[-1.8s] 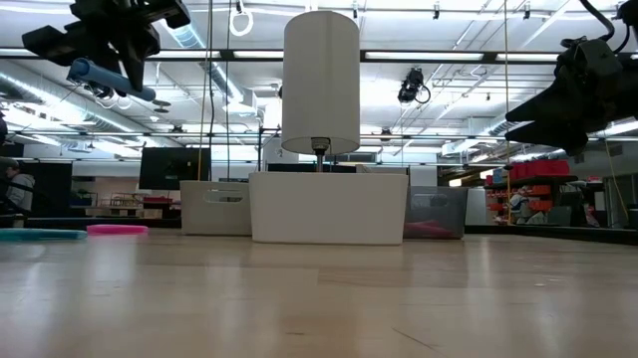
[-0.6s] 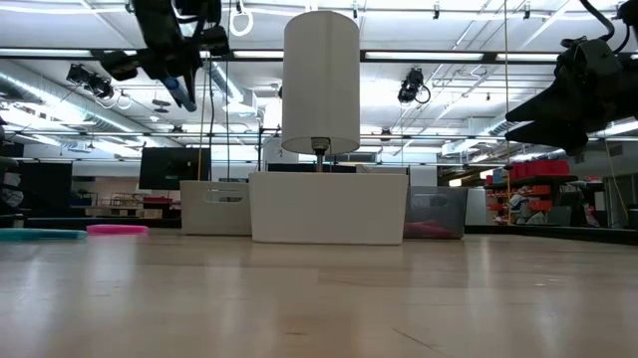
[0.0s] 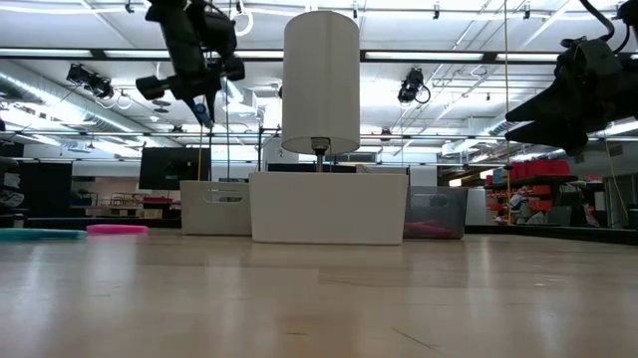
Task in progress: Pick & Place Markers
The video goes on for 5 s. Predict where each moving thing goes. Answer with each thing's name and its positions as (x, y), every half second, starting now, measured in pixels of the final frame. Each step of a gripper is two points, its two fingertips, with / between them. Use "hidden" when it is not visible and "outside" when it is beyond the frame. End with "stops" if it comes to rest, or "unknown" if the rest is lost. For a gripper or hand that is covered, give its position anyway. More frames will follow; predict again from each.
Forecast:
blue marker: (202, 113) (218, 152) (226, 181) (228, 196) hidden hidden hidden hidden hidden hidden hidden
robot's left gripper: (205, 124)/(213, 121) (222, 159)/(230, 157) (230, 187)/(237, 186) (233, 214)/(240, 212) (229, 219)/(243, 217) (226, 202)/(255, 194) (237, 182)/(265, 170) (221, 166)/(250, 156) (212, 139)/(240, 127) (196, 103)/(221, 88) (185, 81)/(206, 58)

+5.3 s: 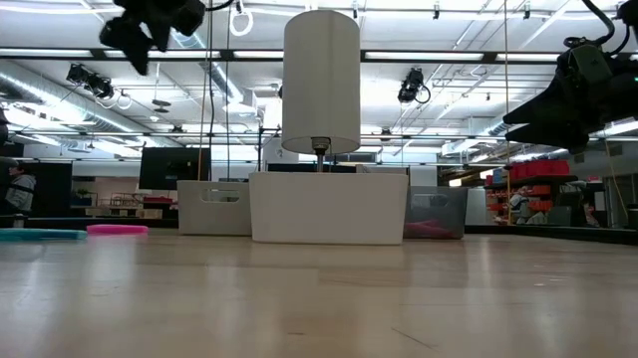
robot's left gripper: (144, 74)/(163, 51) (71, 45)/(100, 25) outside/(45, 3) outside outside outside outside outside outside outside outside

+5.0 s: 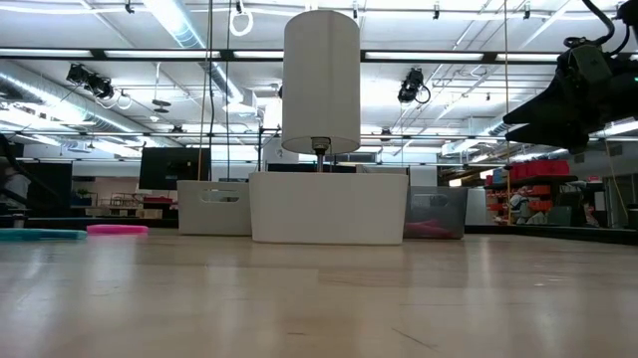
teal marker: hidden hidden hidden (12, 138) (67, 81) (146, 39) (156, 45) (183, 81) (206, 112) (219, 132) (216, 151)
robot's left gripper: outside outside outside outside (76, 102)/(84, 92) (178, 59)/(188, 52) (177, 62)/(187, 56) (195, 99)/(204, 95) (213, 127)/(222, 124) (222, 140)/(230, 138) (219, 159)/(226, 158)

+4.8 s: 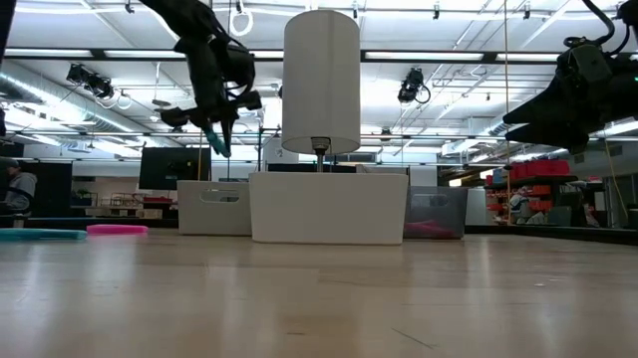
teal marker: (217, 144) (214, 162) hidden hidden hidden hidden hidden hidden hidden hidden hidden
robot's left gripper: (221, 152)/(228, 150) (215, 170)/(223, 169) (215, 189)/(222, 189) (214, 213)/(221, 212) (212, 221)/(221, 221) (208, 222)/(232, 220) (220, 213)/(249, 210) (210, 185)/(237, 184) (193, 152)/(220, 150) (192, 126)/(210, 116) (160, 134)/(174, 124)

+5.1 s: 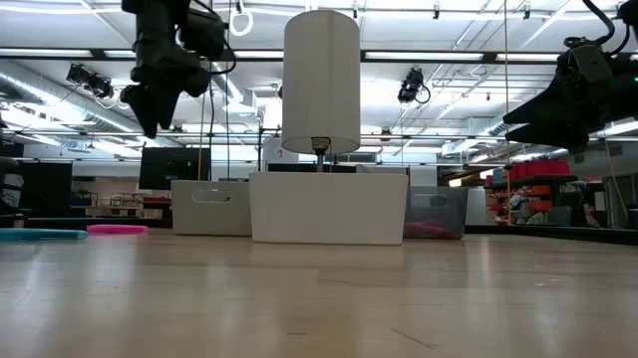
robot's left gripper: (153, 138)/(167, 129) (133, 158)/(148, 153) (124, 180)/(140, 177) (130, 203)/(146, 202) (128, 221)/(144, 221) (130, 225)/(146, 225) (122, 231)/(138, 231) (128, 231)/(131, 231) (131, 219)/(133, 219) (133, 186)/(133, 186) (131, 186)/(132, 186)

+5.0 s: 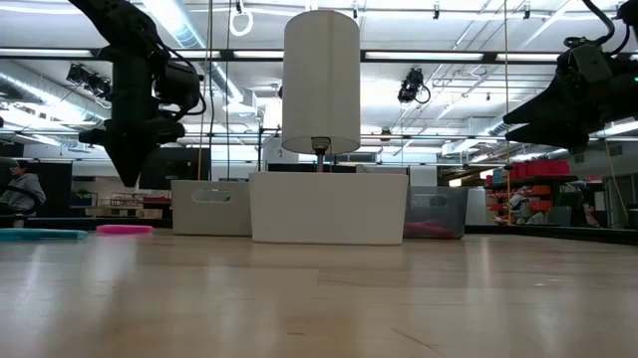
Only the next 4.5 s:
pink marker: (125, 230) (125, 230) (125, 230) (125, 230) (125, 230) (125, 230) (125, 230) (128, 230) (124, 224) (126, 196)
robot's left gripper: (131, 186)/(132, 186) (130, 187)/(147, 184) (135, 198)/(156, 196) (146, 218)/(166, 217) (124, 231)/(147, 230) (120, 226)/(142, 227) (121, 233)/(139, 234) (134, 233)/(137, 233) (130, 227)/(133, 226) (131, 201)/(135, 200)

